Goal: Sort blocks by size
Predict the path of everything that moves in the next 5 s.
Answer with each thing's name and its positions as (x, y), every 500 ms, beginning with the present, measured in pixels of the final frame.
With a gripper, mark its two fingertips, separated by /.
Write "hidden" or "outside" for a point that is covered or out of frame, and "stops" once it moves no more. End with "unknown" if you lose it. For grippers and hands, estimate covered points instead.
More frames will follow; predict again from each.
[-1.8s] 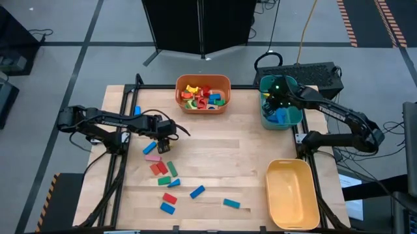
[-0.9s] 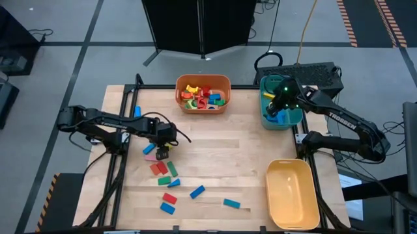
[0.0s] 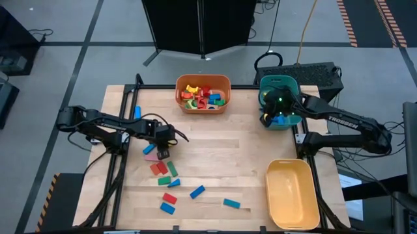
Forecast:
yellow rectangular block: (167, 146) (181, 143) (190, 139) (200, 141) (210, 144) (215, 143) (217, 141) (222, 138) (236, 126) (251, 112) (260, 106)
robot's left gripper: (167, 143)/(168, 146) (180, 142)/(181, 146) (190, 139)/(190, 142) (200, 139)/(199, 142) (212, 143)/(211, 146) (217, 141)/(216, 144) (218, 138)/(217, 143) (214, 135)/(213, 140) (200, 130)/(201, 134) (185, 122)/(187, 127) (172, 112)/(174, 117)
robot's right gripper: (259, 110)/(261, 107) (249, 121)/(250, 118) (235, 132)/(234, 129) (221, 136)/(219, 133) (221, 142)/(218, 137) (220, 144)/(218, 139) (220, 142)/(219, 141) (225, 139)/(224, 137) (239, 128)/(238, 126) (254, 115)/(255, 113) (269, 105)/(270, 104)

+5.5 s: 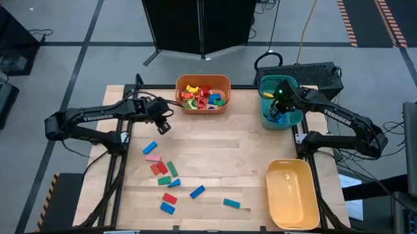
robot's left gripper: (163, 113)/(166, 118) (159, 116)/(162, 120) (152, 112)/(157, 113) (138, 114)/(144, 114) (137, 111)/(143, 112) (133, 113)/(139, 113) (135, 116)/(140, 118) (146, 122)/(151, 123) (144, 119)/(155, 121) (144, 125)/(155, 127) (149, 126)/(154, 126)
robot's right gripper: (278, 107)/(279, 105) (275, 110)/(277, 108) (274, 103)/(277, 101) (265, 100)/(267, 98) (260, 102)/(262, 100) (259, 105)/(261, 102) stops

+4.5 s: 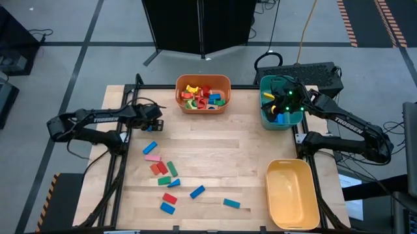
blue rectangular block: (149, 125) hidden hidden (160, 135) (170, 140) (179, 142) (188, 147) (194, 152) (197, 153) (200, 151) (204, 147)
robot's left gripper: (144, 125)/(155, 127) (149, 126)/(154, 126) (150, 127)/(154, 128) (156, 135)/(159, 136) (168, 141)/(171, 143) (179, 142)/(181, 144) (189, 148)/(189, 150) (195, 152)/(195, 154) (198, 153)/(198, 155) (199, 151)/(199, 153) (198, 147)/(199, 150)
robot's right gripper: (261, 108)/(263, 106) (260, 107)/(263, 105) (258, 112)/(260, 109) (252, 117)/(253, 114) (238, 130)/(238, 126) (219, 141)/(218, 136) (208, 146)/(206, 142) (204, 151)/(201, 144) (202, 154)/(199, 148) (201, 152)/(200, 150) (203, 147)/(203, 145)

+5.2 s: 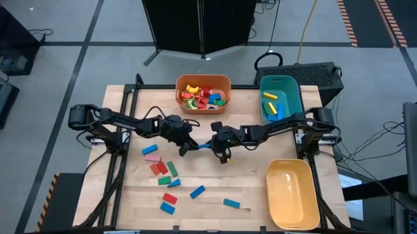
blue rectangular block: (205, 146) (224, 128) (246, 116) hidden hidden hidden hidden hidden hidden hidden hidden
robot's left gripper: (198, 146)/(199, 150) (193, 148)/(194, 152) (185, 144)/(186, 148) (177, 140)/(179, 145) (174, 139)/(176, 143) (173, 138)/(175, 143) (169, 135)/(172, 139) (163, 141)/(166, 145) (150, 146)/(153, 150) stops
robot's right gripper: (207, 145)/(206, 143) (227, 131)/(227, 128) (250, 119)/(251, 117) (270, 109)/(271, 107) (278, 107)/(279, 105) (278, 109)/(280, 107) (272, 110)/(276, 107) (269, 109)/(273, 105) (262, 114)/(265, 109) (259, 117)/(262, 113) (258, 119)/(261, 114)

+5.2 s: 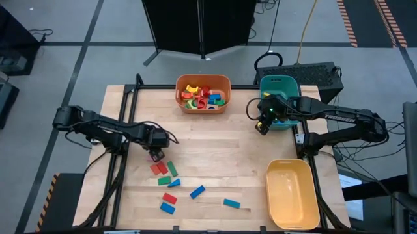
blue rectangular block: (150, 150) hidden hidden hidden hidden (189, 145) (194, 149) (196, 151) (198, 150) (204, 146) (210, 143)
robot's left gripper: (153, 143)/(157, 149) (157, 140)/(164, 147) (162, 138)/(170, 144) (164, 140)/(169, 144) (174, 141)/(176, 143) (190, 146)/(191, 149) (194, 149)/(194, 152) (196, 150)/(196, 153) (196, 152)/(196, 155) (196, 152)/(196, 156) (197, 148)/(197, 154)
robot's right gripper: (257, 118)/(260, 114) (257, 118)/(260, 114) (257, 119)/(260, 114) (254, 120)/(257, 116) (238, 126)/(240, 121) (229, 138)/(230, 132) (222, 146)/(221, 140) (208, 151)/(206, 146) (201, 154)/(199, 150) (201, 152)/(200, 151) (208, 145)/(207, 144)

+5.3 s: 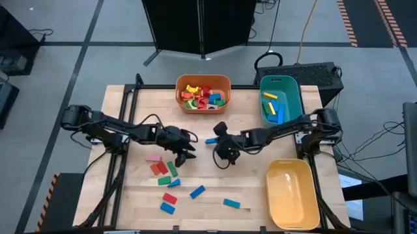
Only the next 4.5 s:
blue rectangular block: (213, 140) hidden hidden hidden hidden hidden hidden hidden (271, 111) (271, 111)
robot's left gripper: (196, 150)/(196, 157) (194, 153)/(195, 160) (193, 150)/(195, 157) (193, 150)/(195, 157) (193, 147)/(196, 154) (194, 150)/(196, 156) (193, 155)/(194, 162) (194, 171)/(195, 179) (196, 186)/(197, 195) (196, 191)/(198, 200)
robot's right gripper: (216, 141)/(216, 140) (233, 130)/(233, 129) (267, 112)/(268, 110) (279, 108)/(280, 106) (278, 111)/(279, 110) (272, 110)/(276, 106) (268, 108)/(271, 104) (257, 122)/(258, 119) (243, 145)/(244, 143) (233, 163)/(233, 161)

